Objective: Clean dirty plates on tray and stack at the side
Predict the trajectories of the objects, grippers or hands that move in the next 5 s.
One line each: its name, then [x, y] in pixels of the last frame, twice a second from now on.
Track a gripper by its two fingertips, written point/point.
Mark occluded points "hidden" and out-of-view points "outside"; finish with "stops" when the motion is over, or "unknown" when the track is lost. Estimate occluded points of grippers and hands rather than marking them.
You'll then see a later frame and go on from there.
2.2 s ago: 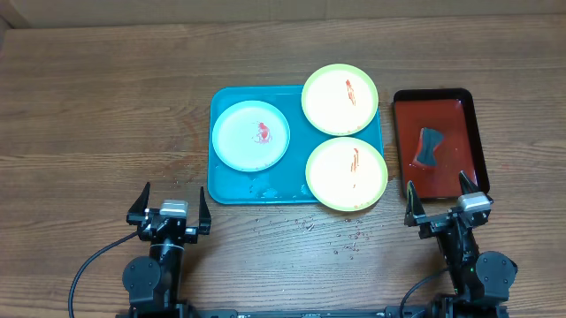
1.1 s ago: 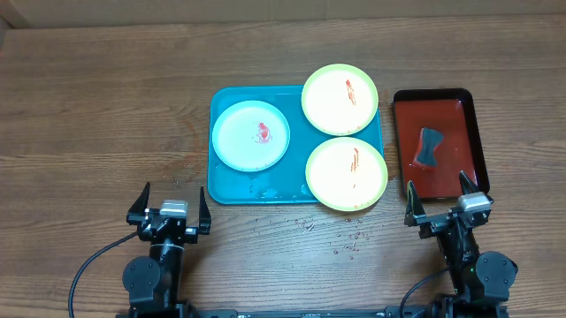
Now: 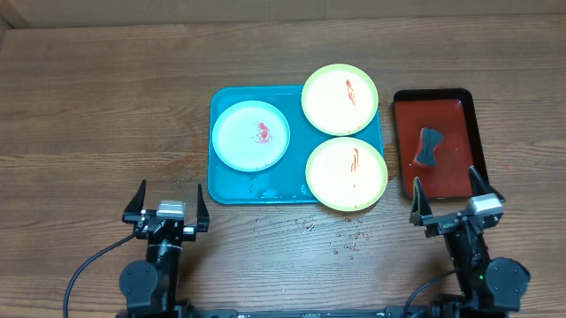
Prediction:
light blue plate: [251, 136] [251, 136] [251, 136] [251, 136] [251, 136] [251, 136] [254, 135] [258, 134] [260, 134] stops
robot's left gripper: [146, 181]/[197, 185] [131, 154]/[187, 160] [139, 110]/[191, 120] [181, 126]/[218, 121] [209, 151]/[230, 143] [213, 157]/[227, 151] [220, 152]/[231, 148] [224, 150]/[229, 148] [221, 128]/[237, 127] [226, 141]/[231, 141] [230, 136]/[231, 136]
robot's right gripper: [417, 176]/[469, 167] [426, 155]/[481, 144] [427, 128]/[476, 125] [410, 136]/[451, 140] [407, 141]/[447, 146] [408, 141]/[445, 146] [408, 141]/[445, 146] [408, 141]/[445, 146] [408, 141]/[445, 145] [410, 137]/[444, 141] [426, 136]/[439, 141]

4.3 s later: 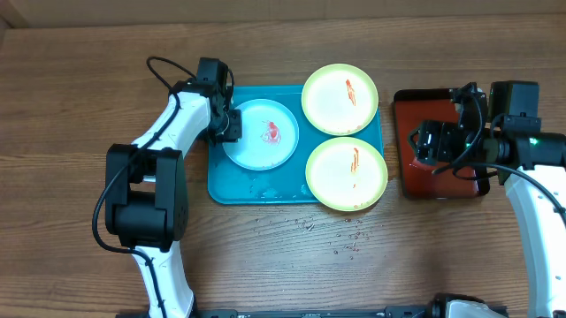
light blue plate: [260, 134] [262, 135] [264, 136] [266, 137] [266, 137] [266, 137] [266, 137] [268, 137] [273, 138] [270, 142] [268, 145]
red and dark green sponge: [428, 148] [428, 148] [428, 149] [428, 149] [428, 151] [428, 155] [429, 153] [410, 127] [320, 105] [298, 129] [276, 149]
robot's left gripper: [223, 138]/[234, 137] [230, 136]/[230, 136] [230, 140]/[231, 140] [230, 141]/[231, 140] [230, 141]/[231, 141] [230, 141]/[231, 141] [230, 141]/[231, 140] [233, 141]/[233, 141] [238, 147]/[238, 147] [231, 149]/[232, 149] [231, 150]/[232, 150]
robot's right gripper: [408, 139]/[445, 144] [422, 137]/[442, 142] [433, 126]/[444, 130] [427, 147]/[439, 150] [426, 148]/[433, 150] [422, 156]/[434, 159] [426, 161]/[427, 161] [417, 121]/[418, 121] [311, 104]/[312, 104] [289, 132]/[289, 132] [273, 141]/[273, 141]

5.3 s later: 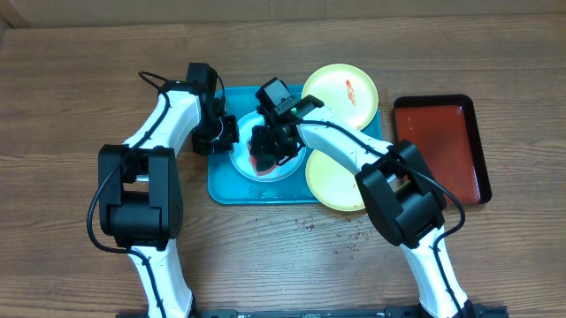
light blue plate: [267, 146] [269, 144] [266, 141] [269, 142] [269, 141] [268, 140] [270, 140] [269, 140] [270, 138] [268, 133] [254, 125]
red and dark green sponge: [263, 157] [294, 144] [274, 137] [278, 155] [279, 131] [266, 151] [289, 140] [273, 140] [291, 147] [319, 87] [370, 49]
robot's left gripper: [231, 150]/[232, 150] [232, 149]/[232, 149] [230, 149]/[231, 149] [232, 148]/[232, 148] [232, 148]/[232, 148] [232, 148]/[233, 147] [233, 147]/[233, 147] [233, 146]/[233, 146] [233, 140]/[234, 140] [233, 129]/[233, 129] [217, 121]/[217, 120]
robot's right gripper: [261, 158]/[261, 158] [296, 141]/[296, 141] [268, 135]/[268, 135] [271, 164]/[272, 164] [283, 123]/[283, 123] [257, 154]/[257, 154] [290, 138]/[291, 138] [268, 140]/[268, 140] [291, 146]/[292, 146] [301, 86]/[301, 86] [385, 43]/[385, 44]

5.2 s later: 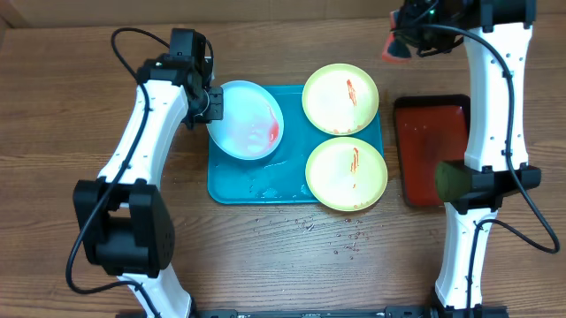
light blue plate: [245, 120] [240, 126] [236, 114] [231, 102] [232, 93] [254, 94] [276, 95] [279, 115] [248, 112] [211, 117] [175, 121]
red and dark green sponge: [397, 39] [450, 72] [464, 90] [477, 107] [488, 121] stops
robot's left gripper: [207, 114]/[207, 114] [203, 118]/[204, 118] [196, 114]/[196, 114] [211, 93]/[211, 93] [214, 86]/[214, 86] [225, 84]/[225, 84] [252, 89]/[252, 89] [242, 104]/[242, 104] [207, 110]/[207, 110] [177, 121]/[177, 121] [133, 131]/[133, 131]
robot's right gripper: [399, 41]/[399, 41] [451, 71]/[451, 71] [459, 111]/[459, 111] [478, 118]/[478, 118] [492, 121]/[492, 121] stops

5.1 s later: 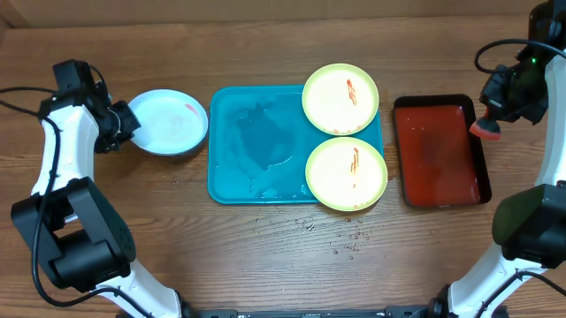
light blue plate: [168, 122] [167, 135] stops
yellow plate: [347, 174] [347, 174] [347, 174] [347, 174] [347, 174] [345, 183] [316, 168] [280, 148] [274, 144] stops
red and dark green sponge: [488, 119] [488, 119] [486, 117] [486, 117] [486, 118] [486, 118] [431, 110] [361, 98] [321, 115] [288, 138] [286, 146]
robot's left gripper: [130, 134]/[130, 134] [129, 157]/[139, 150] [133, 129]/[153, 118] [277, 129]/[298, 129] [291, 166]/[309, 167] [305, 176]/[310, 176] [282, 161]/[282, 161] [235, 146]/[236, 146] [239, 150]/[240, 150] [241, 150]/[241, 150] [244, 151]/[244, 151]
robot's right gripper: [492, 119]/[492, 119] [491, 119]/[492, 119] [489, 118]/[490, 118] [489, 117]/[490, 118] [489, 118]/[489, 118] [489, 119]/[489, 119] [472, 112]/[472, 112] [369, 93]/[370, 93] [293, 131]/[293, 131] [284, 136]/[285, 136] [284, 165]/[284, 165]

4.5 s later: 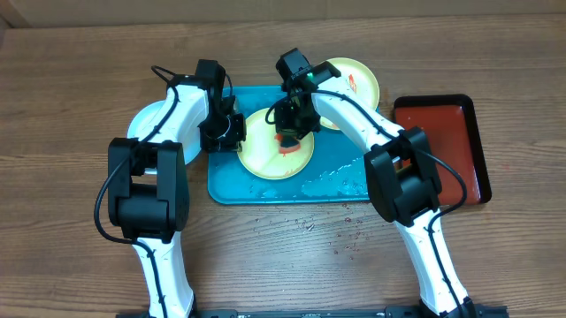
yellow plate: [275, 143] [276, 145] [277, 146] [279, 148] [270, 137] [256, 119] [248, 99] [237, 85] [238, 86] [220, 94] [171, 114]
red and dark green sponge: [288, 138] [286, 146] [284, 154] [282, 162] [324, 108] [379, 65] [423, 62] [424, 65] stops
robot's left gripper: [241, 150]/[241, 150] [244, 151]/[244, 151] [244, 151]/[244, 151] [243, 151]/[243, 151] [239, 146]/[239, 146] [201, 106]/[201, 106] [216, 88]/[216, 88] [218, 78]/[218, 78] [216, 81]/[216, 81] [206, 105]/[206, 105] [133, 127]/[134, 127]
robot's right gripper: [284, 136]/[285, 136] [284, 165]/[284, 165] [278, 129]/[278, 129] [287, 161]/[287, 161] [312, 115]/[312, 115] [399, 60]/[399, 60] [422, 64]/[422, 65] [422, 67]/[422, 67] stops

